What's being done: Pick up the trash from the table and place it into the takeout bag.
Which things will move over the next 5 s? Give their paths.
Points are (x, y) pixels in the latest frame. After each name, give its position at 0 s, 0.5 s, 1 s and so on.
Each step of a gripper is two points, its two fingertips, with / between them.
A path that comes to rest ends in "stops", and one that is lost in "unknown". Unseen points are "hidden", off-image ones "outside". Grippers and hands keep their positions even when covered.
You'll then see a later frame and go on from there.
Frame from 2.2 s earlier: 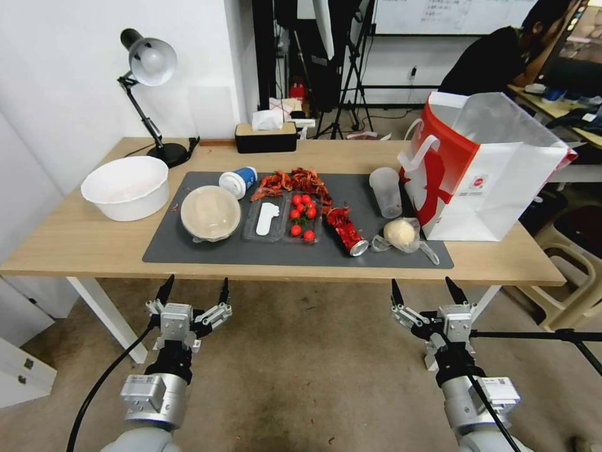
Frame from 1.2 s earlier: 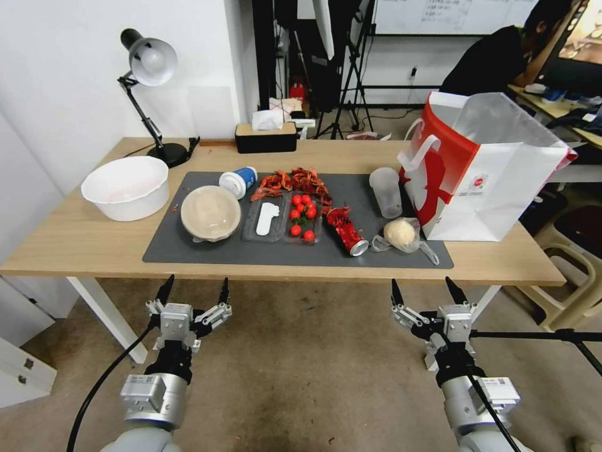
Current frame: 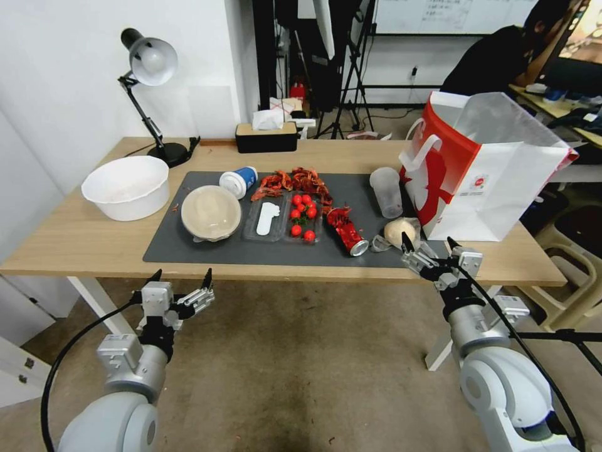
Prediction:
bun in clear plastic bag: (402, 234) (402, 234) (402, 234) (401, 233) (400, 230) (412, 162) (511, 89) hidden hidden hidden hidden
robot's left gripper: (163, 272)/(210, 270) (184, 269)/(229, 271) (182, 271)/(226, 272) (178, 272)/(222, 273) (178, 273)/(223, 274) (176, 272)/(221, 274) stops
robot's right gripper: (448, 238)/(404, 233) (459, 238)/(417, 229) (427, 230)/(390, 223) (411, 232)/(384, 226) (402, 231)/(394, 229) (400, 181)/(397, 180) (518, 68)/(514, 66) (531, 104)/(514, 97) (538, 122)/(495, 107) (514, 95)/(471, 80) (470, 175)/(417, 178)

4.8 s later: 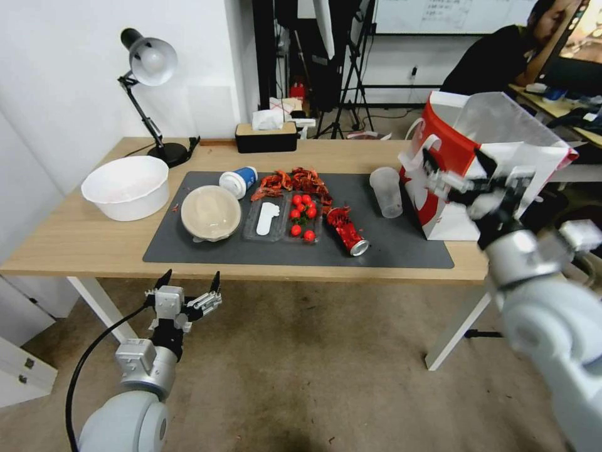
crushed red can: (347, 232) (347, 232) (347, 232) (347, 232) (347, 232) (347, 232) (348, 232) (359, 220) (408, 155) (503, 80) hidden
robot's right gripper: (477, 146)/(428, 146) (457, 241)/(404, 243) (451, 284)/(402, 282) (441, 279)/(394, 275) (406, 242)/(367, 241) (378, 239)/(346, 237) (364, 241)/(340, 240) (366, 241)/(348, 239) (426, 152)/(404, 149) (521, 106)/(496, 98) (532, 116)/(489, 100)

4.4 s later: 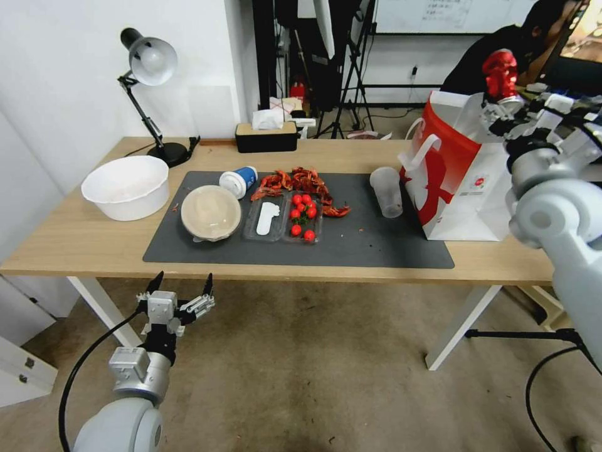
robot's right gripper: (519, 103)/(494, 94) (529, 117)/(489, 103) (512, 95)/(471, 78) (464, 143)/(418, 143) (443, 204)/(393, 210) (449, 272)/(398, 272) (434, 294)/(387, 292) (443, 251)/(398, 244) (431, 215)/(393, 206) (411, 201)/(377, 191) (406, 205)/(372, 195)

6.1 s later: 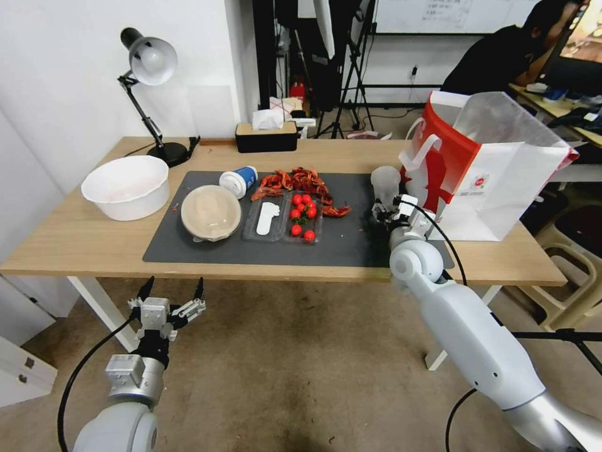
translucent plastic cup: (387, 190) (398, 139) (408, 107) hidden hidden hidden hidden hidden hidden hidden hidden
robot's left gripper: (155, 279)/(202, 279) (155, 278)/(202, 279) (156, 278)/(203, 279) (158, 277)/(205, 279) (157, 278)/(204, 279) (158, 277)/(205, 279) (159, 278)/(206, 280) (162, 278)/(208, 281) (164, 278)/(210, 281) (167, 257)/(213, 267) (189, 226)/(228, 248)
robot's right gripper: (396, 205)/(378, 200) (399, 170)/(381, 164) (464, 93)/(442, 87) (529, 119)/(500, 109) (538, 129)/(490, 112) (527, 92)/(484, 72) (445, 191)/(393, 198) (445, 267)/(394, 268) (441, 289)/(394, 287) (444, 285)/(396, 283) (441, 282)/(394, 279)

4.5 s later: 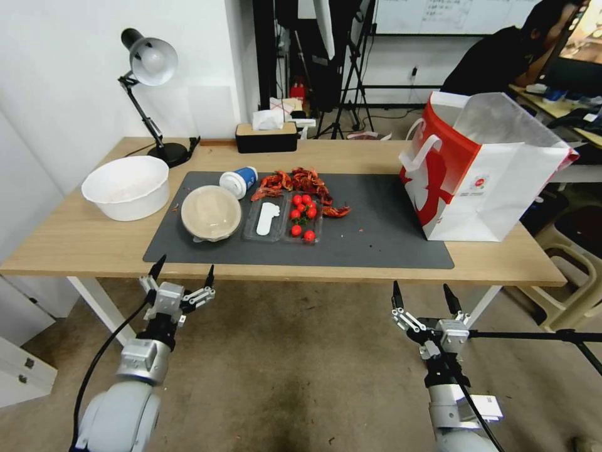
beige bowl with clear lid: (211, 214) (211, 214) (211, 214) (211, 214) (210, 214) (210, 211) (210, 203) (232, 180) (269, 146) (330, 111) (406, 73)
robot's left gripper: (167, 257)/(213, 267) (189, 226)/(228, 248) (198, 217)/(230, 243) (204, 224)/(221, 238) (200, 226)/(214, 237) (204, 230)/(208, 234) (206, 230)/(206, 231) (225, 210)/(225, 210) (254, 179)/(255, 179) (315, 126)/(315, 126) (363, 104)/(364, 104)
robot's right gripper: (444, 285)/(396, 283) (441, 282)/(394, 279) (438, 280)/(394, 276) (434, 279)/(394, 275) (433, 279)/(393, 276) (432, 279)/(394, 276) (430, 279)/(395, 276) (436, 281)/(392, 276) (442, 286)/(394, 281) (447, 288)/(398, 281) (449, 287)/(400, 280)

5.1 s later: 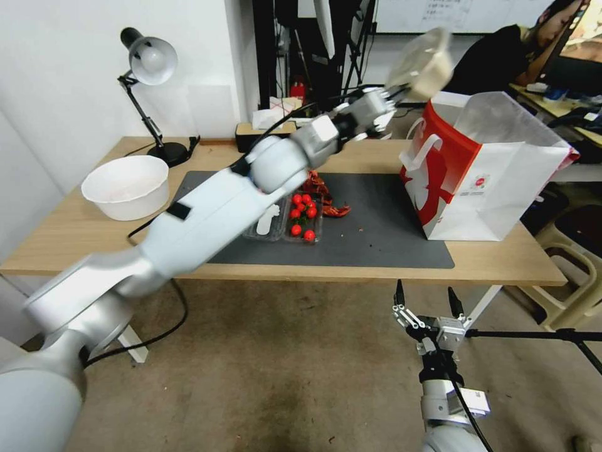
beige bowl with clear lid: (421, 66) (501, 68) (506, 91) hidden hidden hidden hidden hidden hidden hidden hidden
robot's left gripper: (396, 90)/(396, 90) (490, 88)/(490, 88) (499, 109)/(499, 109) (490, 104)/(498, 118) (417, 87)/(442, 120) (324, 119)/(358, 145) (255, 149)/(290, 169) (205, 175)/(243, 192) (177, 214)/(218, 226) (161, 248)/(204, 255) (149, 265)/(194, 270)

